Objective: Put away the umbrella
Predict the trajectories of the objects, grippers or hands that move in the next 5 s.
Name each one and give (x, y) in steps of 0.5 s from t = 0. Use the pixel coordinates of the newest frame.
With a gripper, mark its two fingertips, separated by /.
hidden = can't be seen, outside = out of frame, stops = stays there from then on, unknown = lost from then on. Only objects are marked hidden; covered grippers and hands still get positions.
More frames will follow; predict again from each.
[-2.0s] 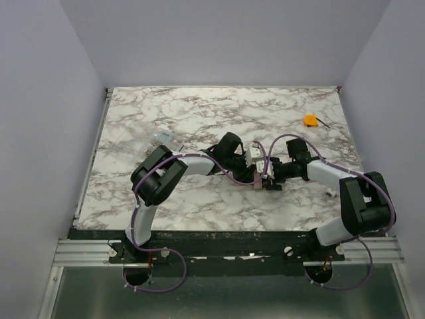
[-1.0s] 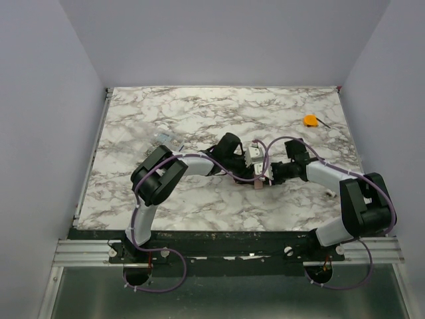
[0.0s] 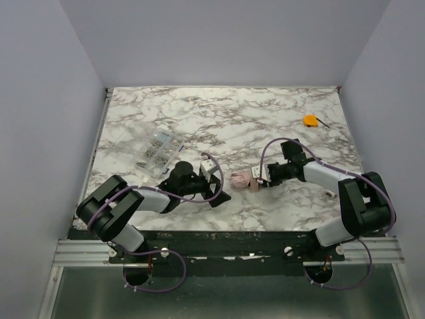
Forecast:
robot's left gripper: (222, 181)/(232, 196) (230, 197)/(238, 206) (242, 186)/(249, 189) (246, 186)/(252, 187) (250, 185)/(254, 186) (252, 183)/(254, 183) (252, 181)/(254, 181) (248, 184)/(248, 184) stops

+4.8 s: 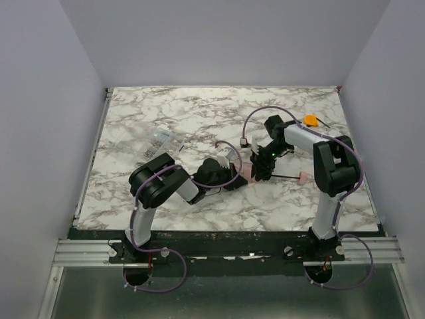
robot's left gripper: (247, 181)/(247, 181) (244, 183)/(244, 183) (249, 179)/(249, 179) (242, 176)/(255, 176) (217, 180)/(234, 184) (214, 160)/(229, 176) (221, 148)/(231, 170) (249, 162)/(244, 182) (259, 163)/(253, 179) (255, 171)/(252, 179) (254, 172)/(252, 179)
robot's right gripper: (256, 181)/(257, 176) (255, 182)/(256, 177) (257, 181)/(258, 176) (257, 180)/(258, 176) (257, 180)/(258, 175) (260, 186)/(260, 173) (267, 170)/(268, 151) (316, 171)/(317, 171) (319, 188)/(319, 187) (299, 185)/(300, 185) (280, 166)/(280, 166)

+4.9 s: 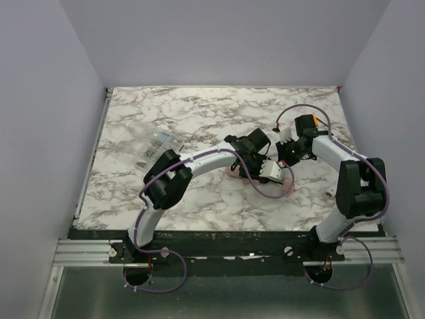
pink folding umbrella: (258, 177) (257, 176) (256, 175) (254, 174) (250, 173) (250, 173) (249, 174) (248, 166) (239, 159) (234, 160) (234, 161)
robot's left gripper: (254, 172)/(252, 179) (254, 172)/(252, 179) (251, 170)/(250, 177) (254, 163)/(252, 177) (232, 139)/(240, 159) (182, 173)/(199, 186) (174, 177)/(192, 187) (174, 178)/(191, 188) (174, 179)/(191, 187) (177, 175)/(194, 183) (190, 167)/(206, 176)
robot's right gripper: (278, 166)/(278, 166) (301, 190)/(301, 190) (271, 182)/(271, 181) (284, 177)/(289, 172) (277, 169)/(285, 149) (235, 166)/(241, 148) (243, 181)/(247, 168) (240, 174)/(244, 170) (233, 154)/(240, 159) (251, 142)/(264, 145) (237, 159)/(240, 151)

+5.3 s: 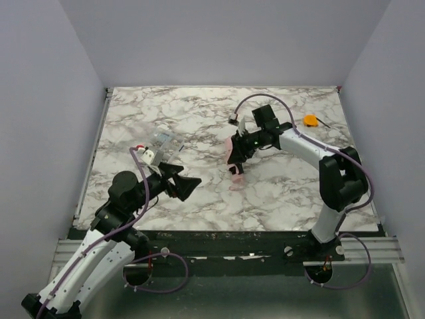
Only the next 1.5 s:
pink folding umbrella: (234, 161) (241, 159) (244, 158) (244, 158)
robot's left gripper: (184, 167)/(201, 178) (178, 170)/(195, 181) (163, 148)/(180, 153) (154, 154)/(175, 163)
robot's right gripper: (228, 162)/(231, 158) (241, 153)/(247, 146) (284, 136)/(305, 127) (298, 128)/(322, 126)

